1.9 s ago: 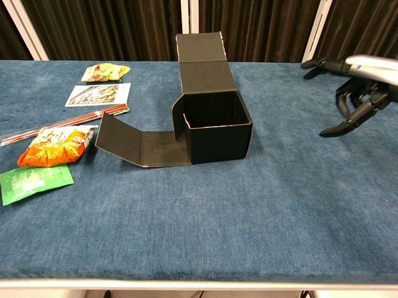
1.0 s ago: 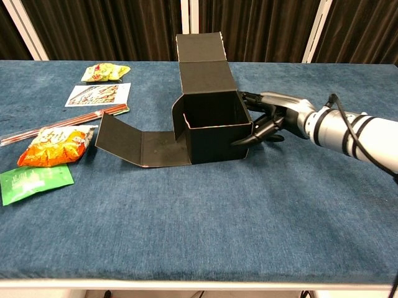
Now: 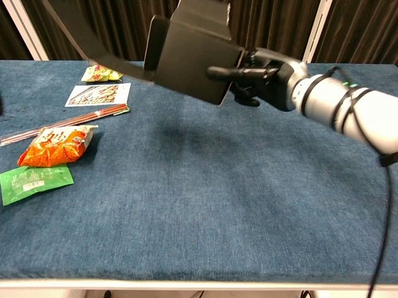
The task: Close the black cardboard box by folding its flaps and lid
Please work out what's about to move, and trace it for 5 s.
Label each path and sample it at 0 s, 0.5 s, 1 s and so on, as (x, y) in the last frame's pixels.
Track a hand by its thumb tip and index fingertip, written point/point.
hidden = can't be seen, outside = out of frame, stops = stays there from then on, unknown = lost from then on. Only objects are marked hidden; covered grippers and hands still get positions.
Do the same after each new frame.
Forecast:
black cardboard box: (184, 51) (200, 55) (200, 74) (200, 77) (200, 83) (202, 100) (205, 113) (211, 117) (213, 117) (207, 110) (199, 102)
left robot hand: outside (70, 104)/(84, 76) (125, 75)/(137, 42) (138, 76)/(154, 38) (155, 87)/(175, 54) (166, 116)/(188, 94) (173, 151)/(196, 125) (178, 168)/(204, 137) (178, 169)/(206, 140) (172, 161)/(203, 129) (151, 147)/(192, 108)
right robot hand: (207, 72)/(225, 57) (233, 76)/(250, 61) (224, 94)/(240, 74) (219, 99)/(235, 74) (214, 111)/(229, 77) (215, 128)/(225, 90) (220, 144)/(225, 105) (227, 155)/(229, 112) (231, 162)/(233, 116) (222, 155)/(227, 111) (215, 144)/(220, 102)

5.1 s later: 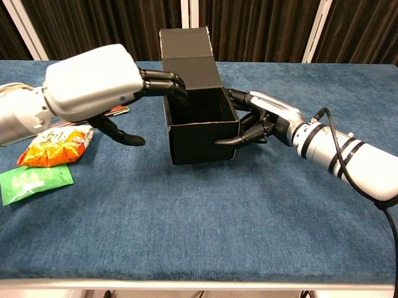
black cardboard box: (199, 102) (193, 105) (193, 108) (193, 108) (193, 108) (193, 108) (211, 97) (226, 87) (207, 120) (195, 124) (192, 126)
left robot hand: (145, 142)/(187, 104) (117, 127)/(150, 67) (109, 138)/(135, 71) (130, 148)/(147, 93) (155, 152)/(162, 101) (167, 150)/(170, 103) (186, 147)/(184, 98) (201, 143)/(198, 90) (189, 145)/(182, 97) (170, 146)/(174, 100) (160, 150)/(166, 100)
right robot hand: (215, 143)/(219, 101) (213, 157)/(216, 108) (251, 159)/(237, 102) (315, 117)/(292, 50) (328, 111)/(305, 44) (328, 115)/(306, 51) (294, 103)/(282, 67) (260, 66)/(252, 50) (184, 74)/(179, 64) (194, 111)/(190, 87) (194, 118)/(190, 91)

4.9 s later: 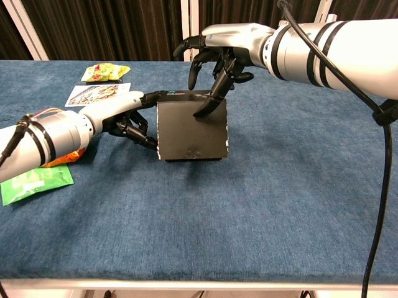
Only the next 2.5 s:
black cardboard box: (192, 125) (193, 129) (190, 126) (188, 123) (196, 118) (199, 117)
left robot hand: (163, 148)/(169, 97) (148, 157)/(155, 110) (126, 133)/(136, 79) (112, 114)/(121, 58) outside outside
right robot hand: (193, 115)/(190, 89) (197, 126)/(190, 96) (201, 131)/(195, 101) (200, 133)/(199, 111) (262, 79)/(259, 58) outside

